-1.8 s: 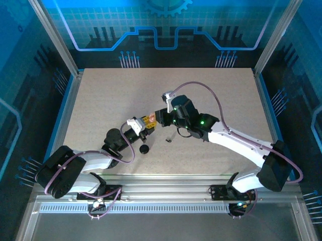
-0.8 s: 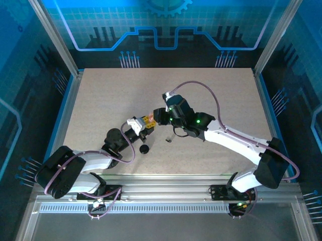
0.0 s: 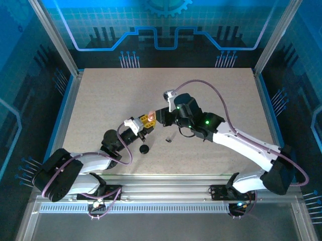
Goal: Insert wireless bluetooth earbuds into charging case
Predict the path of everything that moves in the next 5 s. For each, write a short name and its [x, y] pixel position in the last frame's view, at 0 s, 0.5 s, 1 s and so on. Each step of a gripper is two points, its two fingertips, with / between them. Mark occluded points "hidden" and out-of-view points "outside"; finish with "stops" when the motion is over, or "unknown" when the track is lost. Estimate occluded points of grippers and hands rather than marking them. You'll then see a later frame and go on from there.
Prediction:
robot's right gripper: [157, 112]/[160, 112] [164, 112]/[166, 111] [158, 112]/[161, 110] [154, 114]/[156, 111] [152, 113]/[154, 111] [151, 114]/[154, 111] [150, 115]/[156, 109] [159, 104]/[165, 97] [151, 112]/[153, 106] [151, 117]/[151, 112] [156, 122]/[157, 117]

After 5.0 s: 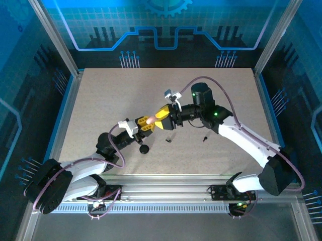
pink earbud charging case: [151, 120] [154, 110] hidden [141, 118] [137, 123] [134, 126] hidden hidden hidden hidden hidden
robot's left gripper: [152, 118]/[154, 122] [155, 109]/[157, 112] [151, 104]/[153, 104] [141, 118]/[143, 117] [136, 123]/[138, 122] [131, 129]/[136, 125] [123, 128]/[131, 125] [135, 144]/[145, 142] [136, 149]/[147, 145] [140, 151]/[150, 146] [140, 151]/[148, 148]
robot's right gripper: [156, 122]/[157, 117] [169, 114]/[174, 111] [174, 116]/[180, 114] [175, 119]/[181, 118] [175, 120]/[181, 119] [176, 120]/[181, 119] [174, 122]/[180, 120] stops

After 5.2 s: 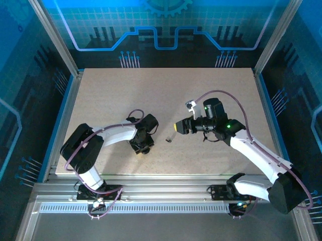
black earbud charging case: [145, 150] [146, 148] [150, 141] hidden hidden hidden hidden hidden hidden hidden hidden
robot's left gripper: [140, 151]/[148, 148] [142, 147]/[150, 146] [147, 139]/[154, 141] [158, 131]/[163, 136] [166, 127]/[169, 134] [175, 130]/[175, 138] [180, 130]/[179, 139] [180, 130]/[180, 139] [179, 130]/[179, 138] [178, 125]/[179, 140] [172, 116]/[175, 132]
robot's right gripper: [175, 125]/[182, 123] [178, 127]/[185, 127] [182, 128]/[188, 128] [187, 123]/[192, 126] [188, 122]/[192, 125] [188, 121]/[192, 125] [186, 129]/[188, 132] [181, 134]/[183, 136] [180, 133]/[181, 134] [184, 129]/[185, 130] [189, 128]/[189, 128]

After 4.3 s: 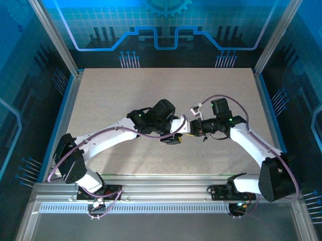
black earbud charging case: hidden hidden hidden [190, 119] [182, 127] [177, 132] [175, 134] [177, 133] [179, 132] [182, 129] [182, 124]
robot's left gripper: [179, 127]/[179, 140] [175, 121]/[178, 138] [172, 115]/[174, 131] [168, 117]/[168, 134] [169, 120]/[167, 136] [173, 127]/[170, 141] [173, 132]/[171, 139] [174, 132]/[173, 136] [177, 130]/[176, 134] [174, 119]/[174, 132] [168, 121]/[169, 133]
robot's right gripper: [181, 132]/[182, 132] [187, 128]/[188, 128] [191, 125]/[192, 125] [192, 121]/[193, 120] [188, 126]/[189, 124] [181, 135]/[181, 133] [179, 135]/[178, 133] [180, 138]/[180, 129] [181, 132]/[181, 129] [183, 132]/[184, 129] [183, 122]/[183, 119]

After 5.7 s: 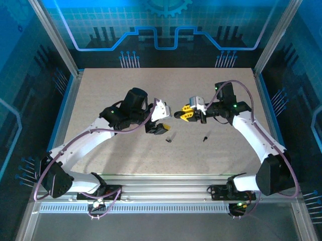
black earbud charging case: [180, 114] [179, 115] [179, 118] [177, 121] [176, 120] [176, 119] [177, 118] [176, 117] [174, 117] [165, 113] [156, 110]
robot's left gripper: [167, 116]/[168, 128] [169, 115]/[170, 128] [171, 116]/[170, 129] [174, 117]/[173, 127] [174, 120]/[173, 126] [174, 120]/[174, 124] [174, 118]/[174, 121] [174, 120]/[174, 124] [172, 119]/[172, 123] [164, 116]/[165, 119] [155, 112]/[156, 114]
robot's right gripper: [182, 116]/[182, 113] [182, 116]/[182, 114] [182, 120]/[182, 117] [179, 123]/[179, 121] [178, 122]/[178, 119] [179, 122]/[179, 117] [180, 118]/[181, 112] [183, 109]/[185, 102] [191, 105]/[194, 99] [193, 114]/[201, 112] [184, 130]/[192, 134]

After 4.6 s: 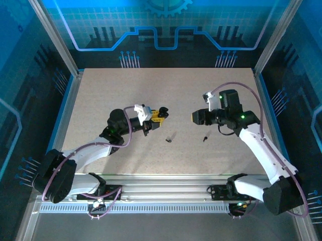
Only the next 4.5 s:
black earbud charging case: [163, 112] [154, 109] [146, 106] [143, 105] [142, 105] [143, 105] [143, 106] [144, 105] [148, 110] [154, 116]
robot's left gripper: [163, 115]/[164, 118] [153, 111]/[155, 113] [145, 107]/[147, 109] [142, 107]/[145, 109] [141, 107]/[144, 109] [143, 109]/[145, 111] [143, 108]/[146, 110] [144, 108]/[146, 110] [147, 112]/[149, 114] [154, 118]/[156, 121]
robot's right gripper: [193, 117]/[200, 116] [183, 132]/[190, 138] [170, 135]/[173, 142] [168, 138]/[171, 145] [170, 138]/[172, 144] [170, 137]/[172, 142] [170, 139]/[171, 142] [172, 139]/[172, 141] [177, 134]/[178, 135] [184, 121]/[185, 122]

